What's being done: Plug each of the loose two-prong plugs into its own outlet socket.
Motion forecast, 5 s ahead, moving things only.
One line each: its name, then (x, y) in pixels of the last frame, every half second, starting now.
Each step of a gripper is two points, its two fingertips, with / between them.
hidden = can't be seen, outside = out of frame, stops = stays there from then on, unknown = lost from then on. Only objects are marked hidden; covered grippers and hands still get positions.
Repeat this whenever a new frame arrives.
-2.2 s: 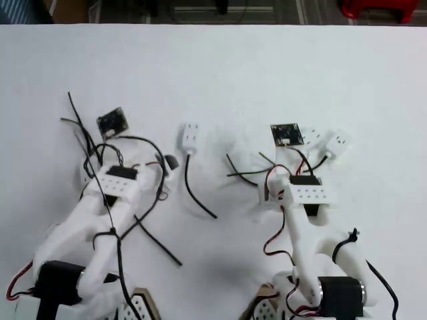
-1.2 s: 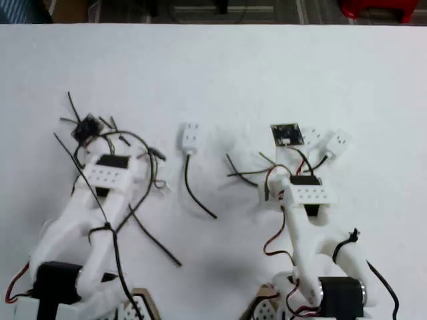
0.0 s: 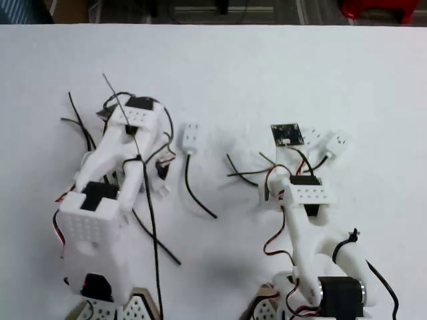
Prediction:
white two-prong plug with black cord: (142, 163) (142, 163) (142, 163) (139, 155) (133, 152) (118, 163) (124, 164) (135, 169) (168, 156) (180, 167) (180, 169)
left gripper: (156, 175)/(138, 170) (161, 179)/(142, 169) (157, 177)/(148, 169) (152, 168)/(144, 163) (143, 157)/(136, 155) (125, 148)/(117, 148) (129, 175)/(121, 174) (138, 194)/(130, 192) (164, 188)/(156, 185) (179, 197)/(169, 194) (184, 189)/(169, 187)

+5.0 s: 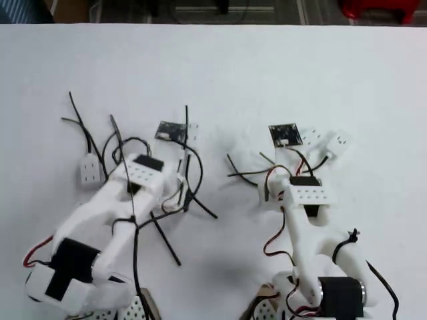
white two-prong plug with black cord: (180, 169) (180, 169) (179, 169) (177, 169) (177, 169) (177, 169) (177, 169) (136, 119) (89, 86) (74, 108) (72, 108)
left gripper: (184, 189)/(169, 187) (185, 195)/(169, 191) (183, 195)/(169, 191) (183, 195)/(169, 191) (182, 194)/(169, 192) (180, 193)/(169, 192) (178, 193)/(169, 191) (156, 142)/(148, 147) (132, 98)/(129, 115) (110, 105)/(110, 120) (109, 105)/(109, 120)
right gripper: (274, 183)/(284, 183) (274, 183)/(284, 183) (274, 183)/(283, 183) (274, 183)/(283, 183) (274, 183)/(283, 183) (271, 185)/(281, 183) (271, 185)/(280, 183) (271, 185)/(280, 183) (271, 185)/(280, 183) (271, 185)/(280, 183) (230, 163)/(239, 158)

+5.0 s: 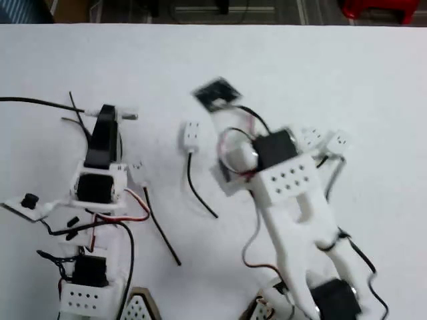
white two-prong plug with black cord: (72, 108) (90, 125) (107, 141) (120, 153) (124, 156) (128, 159) (128, 159) (119, 158) (107, 154) (107, 152) (115, 153)
left gripper: (109, 105)/(109, 120) (120, 108)/(120, 122) (130, 111)/(131, 124) (138, 114)/(139, 126) (140, 114)/(141, 126) (142, 115)/(144, 127) (141, 115)/(143, 127) (134, 115)/(137, 126) (129, 114)/(132, 126) (132, 114)/(134, 126) (142, 116)/(143, 127)
right gripper: (230, 163)/(239, 158) (209, 144)/(220, 136) (188, 124)/(202, 115) (176, 114)/(192, 104) (177, 120)/(194, 109) (179, 126)/(196, 114) (173, 130)/(190, 117) (164, 132)/(180, 118) (158, 133)/(173, 118) (161, 133)/(176, 118) (173, 132)/(187, 115)

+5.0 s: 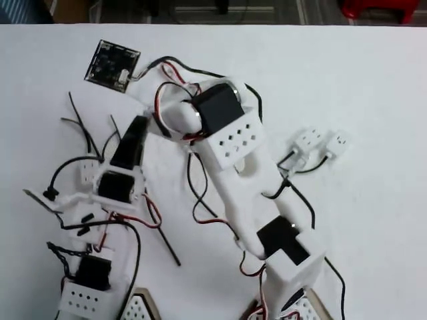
white two-prong plug with black cord: (115, 153) (113, 152) (111, 152) (120, 157) (129, 163) (139, 168) (155, 135) (171, 102) (196, 100) (190, 133) (183, 137)
left gripper: (142, 116)/(143, 127) (139, 115)/(140, 127) (136, 115)/(138, 126) (143, 123)/(139, 130) (149, 132)/(141, 134) (156, 140)/(142, 139) (164, 127)/(152, 125) (172, 114)/(163, 112) (197, 107)/(189, 104) (192, 117)/(183, 116) (181, 117)/(172, 116)
right gripper: (173, 132)/(187, 115) (169, 133)/(183, 117) (165, 135)/(179, 117) (212, 143)/(224, 132) (259, 152)/(270, 146) (306, 160)/(316, 160) (302, 166)/(311, 167) (298, 172)/(307, 173) stops

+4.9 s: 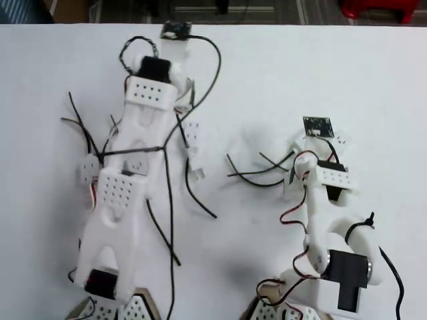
white two-prong plug with black cord: (185, 137) (176, 141) (169, 144) (171, 147) (172, 148) (173, 149) (171, 149) (168, 149) (175, 153) (189, 160) (193, 164)
left gripper: (181, 115)/(173, 114) (177, 123)/(167, 122) (177, 133)/(164, 132) (189, 152)/(174, 147) (191, 162)/(176, 153) (192, 164)/(176, 155) (192, 168)/(177, 159) (188, 173)/(176, 164) (188, 185)/(179, 175) (190, 201)/(184, 190) (190, 208)/(184, 196)

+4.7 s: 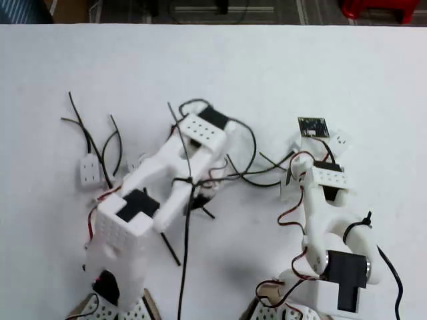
white two-prong plug with black cord: (195, 163) (191, 165) (187, 167) (183, 169) (181, 170) (179, 162) (160, 126) (139, 97) (109, 97) (92, 103) (82, 109)
left gripper: (191, 208)/(186, 196) (188, 208)/(183, 196) (185, 208)/(179, 196) (183, 207)/(175, 196) (183, 204)/(173, 196) (183, 190)/(175, 185) (180, 142)/(171, 144) (172, 102)/(164, 111) (147, 94)/(141, 108) (129, 94)/(126, 112) (117, 97)/(116, 115)
right gripper: (292, 174)/(302, 175) (291, 174)/(300, 174) (289, 173)/(299, 173) (288, 173)/(298, 173) (288, 173)/(298, 173) (288, 173)/(298, 173) (288, 173)/(298, 173) (288, 173)/(298, 173) (288, 173)/(298, 173) (258, 153)/(268, 150) (228, 133)/(238, 127)

